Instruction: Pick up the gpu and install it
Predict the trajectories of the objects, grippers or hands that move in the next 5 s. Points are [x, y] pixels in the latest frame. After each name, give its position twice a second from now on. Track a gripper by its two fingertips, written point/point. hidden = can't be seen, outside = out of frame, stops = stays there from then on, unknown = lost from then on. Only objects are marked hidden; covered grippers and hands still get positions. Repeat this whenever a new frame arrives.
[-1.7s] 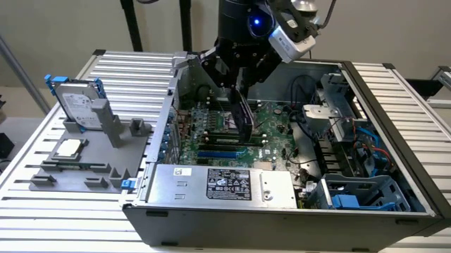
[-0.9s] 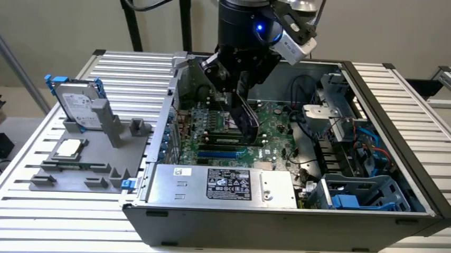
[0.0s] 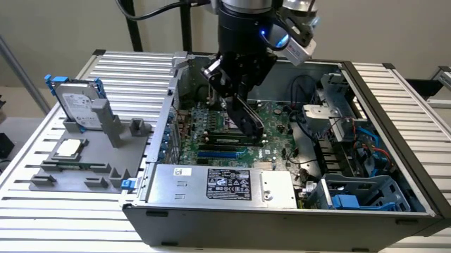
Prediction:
black graphics card: [240, 113] [239, 113] [239, 113] [238, 114] [237, 114] [236, 115] [235, 116] [235, 117] [234, 118] [233, 119] [232, 122]
gripper: [237, 107]/[237, 107] [237, 109]/[237, 109] [237, 110]/[237, 110] [236, 111]/[236, 111] [236, 113]/[236, 113] [236, 114]/[236, 114] [236, 115]/[236, 115] [235, 117]/[235, 117] [235, 119]/[235, 119] [235, 121]/[235, 121] [234, 123]/[234, 123]

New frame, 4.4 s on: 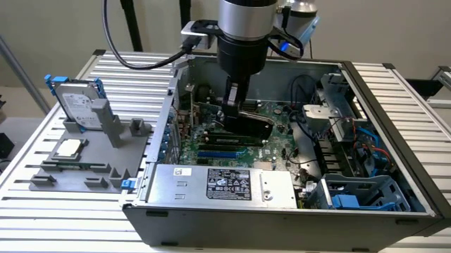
black graphics card: [233, 119] [232, 122] [230, 126] [228, 130] [223, 133] [218, 136] [216, 138] stops
gripper: [235, 121]/[235, 121] [234, 123]/[234, 123] [233, 126]/[233, 126] [229, 129]/[229, 129] [221, 132]/[221, 132] [220, 135]/[220, 135] [219, 138]/[219, 138] [219, 140]/[219, 140] stops

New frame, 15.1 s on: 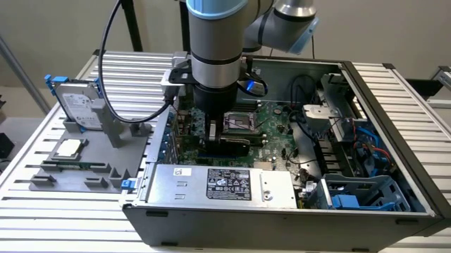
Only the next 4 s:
gripper: [215, 147]/[215, 147] [215, 146]/[215, 146] [215, 146]/[215, 146] [215, 147]/[215, 147] [215, 147]/[215, 147] [216, 127]/[213, 158] [216, 120]/[214, 151] [217, 113]/[214, 144] [215, 129]/[215, 129]

